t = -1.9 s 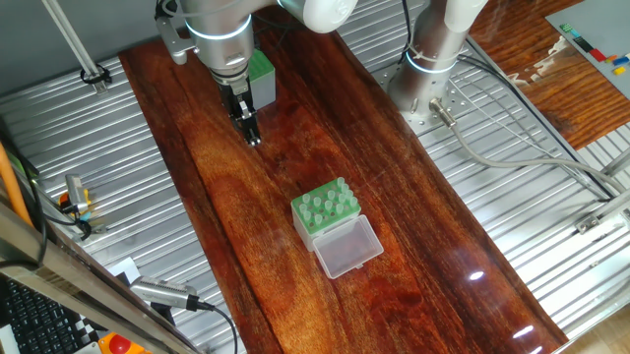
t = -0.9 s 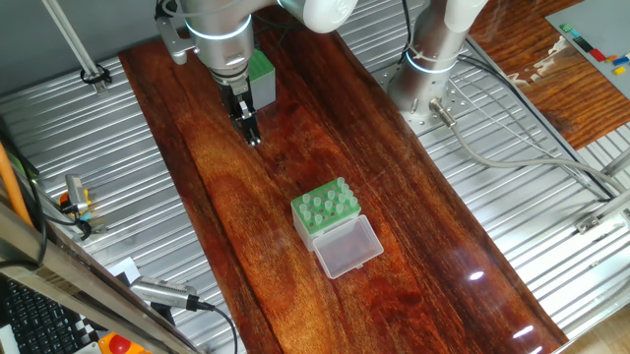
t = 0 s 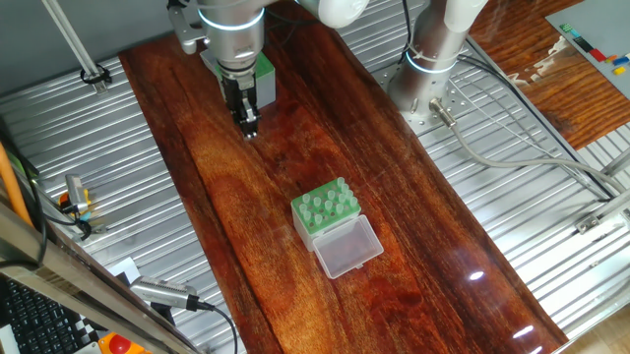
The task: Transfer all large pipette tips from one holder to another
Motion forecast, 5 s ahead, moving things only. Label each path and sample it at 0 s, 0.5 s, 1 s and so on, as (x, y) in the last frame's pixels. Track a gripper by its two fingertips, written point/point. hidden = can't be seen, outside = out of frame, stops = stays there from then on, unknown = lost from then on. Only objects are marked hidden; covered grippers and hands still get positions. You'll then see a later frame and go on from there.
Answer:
gripper: (249, 140)/(239, 121) (245, 133)/(243, 129) (243, 132)/(243, 132) (244, 131)/(244, 131) (244, 131)/(244, 131) (244, 131)/(244, 131) (244, 131)/(244, 131) (257, 153)/(257, 153) (264, 164)/(264, 164) (265, 163)/(265, 163) (285, 188)/(285, 188)

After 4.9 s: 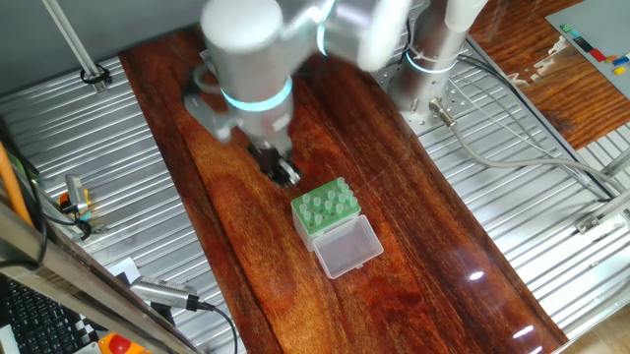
gripper: (280, 184)/(280, 184) (287, 191)/(287, 191) (289, 193)/(289, 193) (305, 213)/(299, 207) (309, 217)/(303, 210) (308, 218)/(302, 211) (311, 217)/(305, 210) (316, 215)/(311, 208) (317, 215)/(311, 208) (324, 219)/(319, 212) (326, 218)/(321, 211)

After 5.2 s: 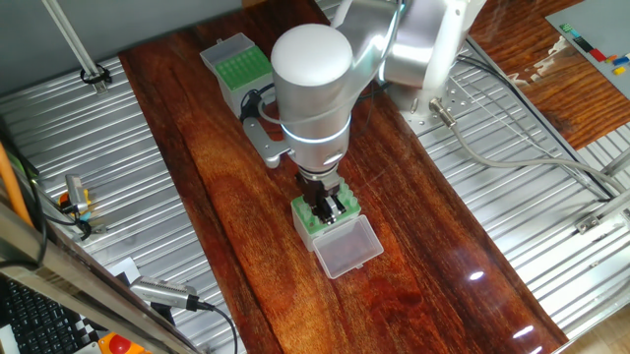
large translucent pipette tip: (318, 229) (318, 229) (318, 229) (319, 230) (319, 230) (317, 225) (320, 212) (323, 202) (324, 202) (324, 200) (327, 194)
gripper: (325, 219)/(320, 212) (324, 220)/(319, 213) (324, 222)/(318, 215) (323, 222)/(318, 216) (322, 220)/(319, 217) (320, 213)/(318, 210) (324, 193)/(322, 190) (330, 183)/(327, 180) stops

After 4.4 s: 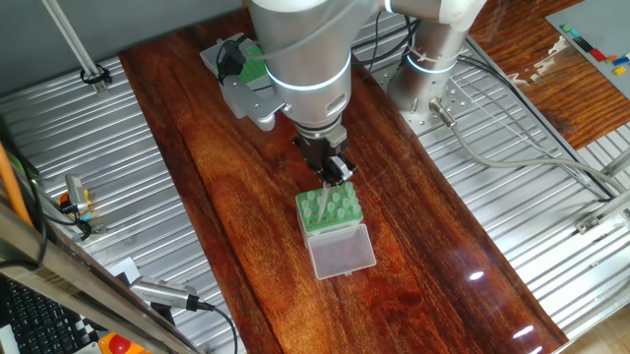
large translucent pipette tip: (324, 202) (326, 195) (328, 188) (331, 182) (330, 182) (330, 183) (312, 153) (304, 138) (294, 126) (283, 114) (275, 104)
gripper: (331, 182)/(328, 179) (330, 182)/(327, 179) (335, 177)/(332, 174) (337, 165)/(333, 162) (337, 164)/(334, 162) (337, 165)/(334, 162) (318, 132)/(314, 130) (306, 116)/(303, 114) (301, 109)/(297, 107) (283, 89)/(280, 87) (284, 91)/(281, 89)

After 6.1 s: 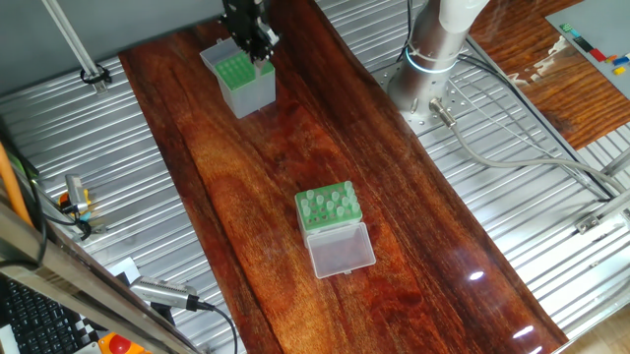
large translucent pipette tip: (258, 81) (255, 74) (248, 56) (246, 48) (246, 49) (245, 45) (241, 41) (233, 33) stops
gripper: (260, 64)/(256, 62) (257, 58)/(254, 56) (248, 28)/(245, 26) (247, 28)/(244, 26) (247, 28)/(244, 26) (245, 24)/(242, 23) (242, 16)/(239, 14) (233, 9)/(230, 7) (231, 13)/(228, 11) (235, 19)/(231, 17) (235, 19)/(231, 17)

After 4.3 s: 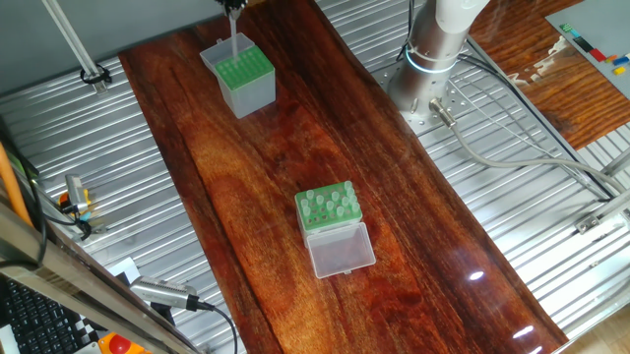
large translucent pipette tip: (234, 37) (234, 38) (233, 38) (232, 38) (219, 29) (217, 29) (216, 31) (215, 35) (215, 37) stops
gripper: (235, 17)/(232, 16) (235, 19)/(231, 17) (235, 19)/(231, 18) (233, 18)/(230, 16) (219, 6)/(216, 5) (217, 5)/(213, 4) (215, 7)/(212, 6) (214, 15)/(211, 14) (215, 19)/(212, 18) stops

